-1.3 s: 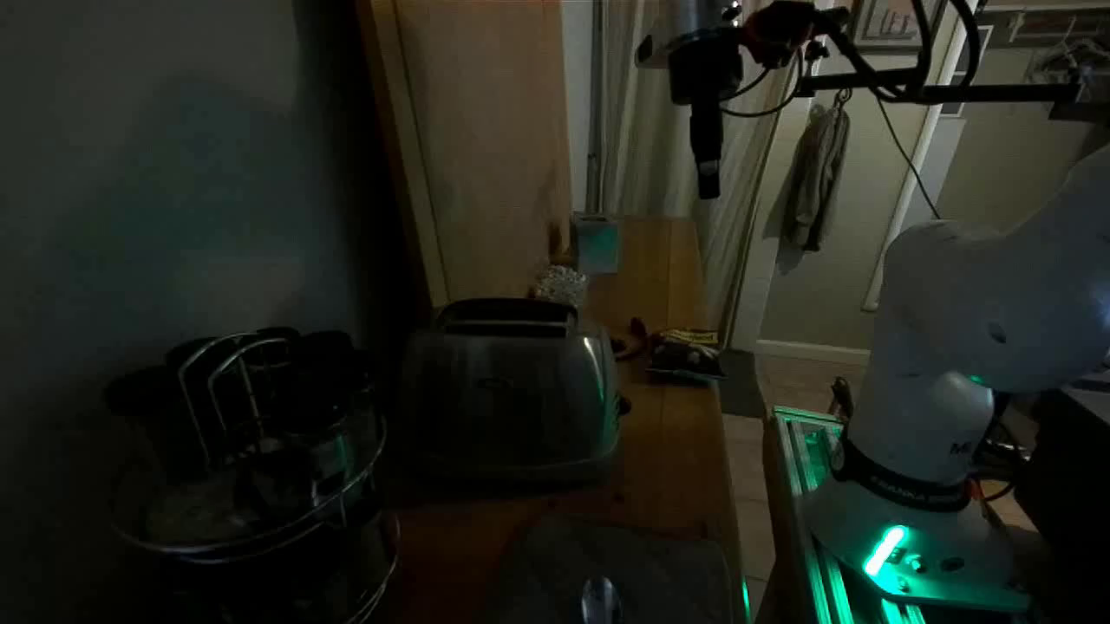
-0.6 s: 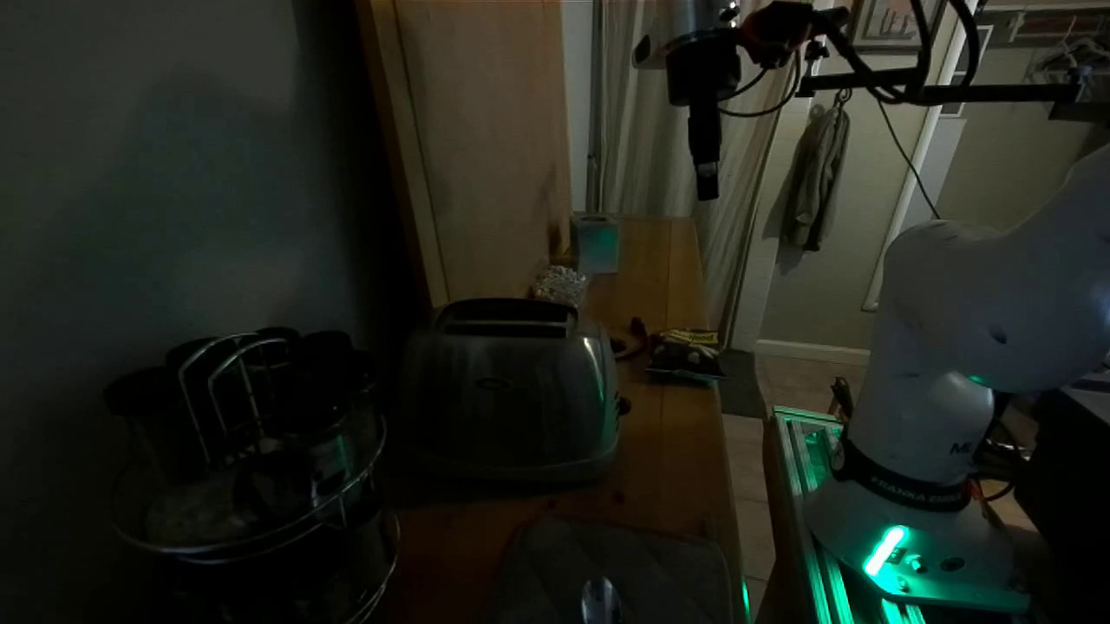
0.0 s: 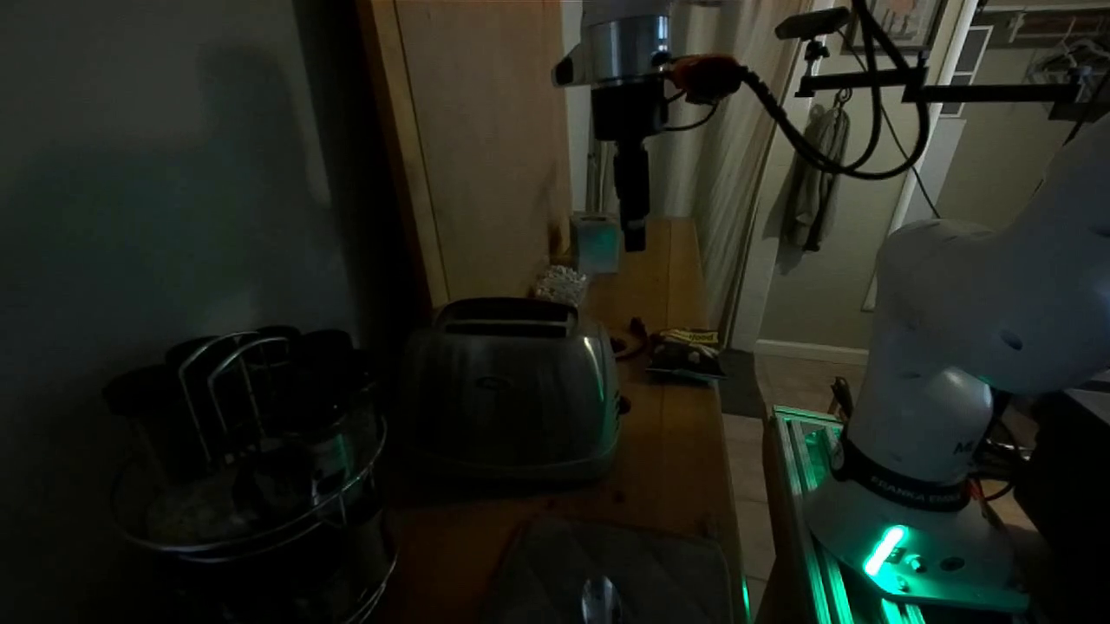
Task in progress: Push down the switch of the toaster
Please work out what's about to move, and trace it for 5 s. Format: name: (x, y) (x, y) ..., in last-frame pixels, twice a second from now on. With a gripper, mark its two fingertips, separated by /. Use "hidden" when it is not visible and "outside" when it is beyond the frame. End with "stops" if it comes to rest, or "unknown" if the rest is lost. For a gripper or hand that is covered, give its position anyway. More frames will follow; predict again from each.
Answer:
black toaster lever: (616, 345) (616, 345) (616, 345) (616, 345) (616, 349) (616, 359) (616, 365) stops
gripper: (627, 231)/(631, 252) (617, 266)/(623, 293) (622, 299)/(628, 319) (615, 324)/(616, 330) (618, 339)/(618, 339) (617, 349)/(617, 349) (616, 353)/(616, 354) stops

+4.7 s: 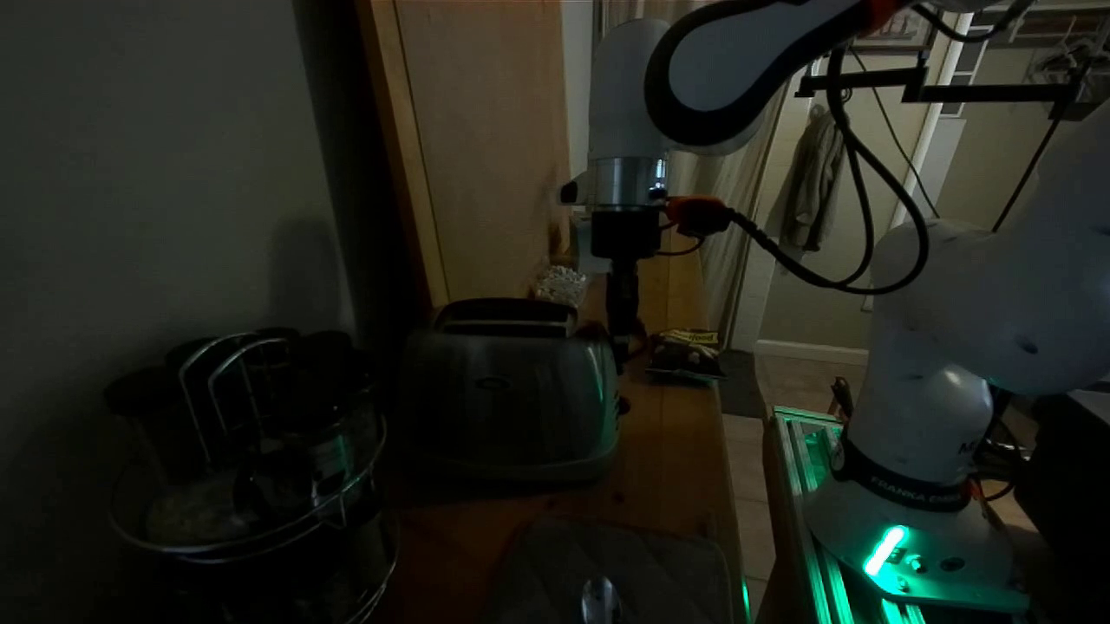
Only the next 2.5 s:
black toaster lever: (616, 373) (616, 367) (617, 354) stops
gripper: (617, 361)/(617, 361) (620, 359)/(620, 359) (634, 347)/(635, 350) (638, 310)/(648, 329) (638, 275)/(655, 304) (617, 244)/(634, 273)

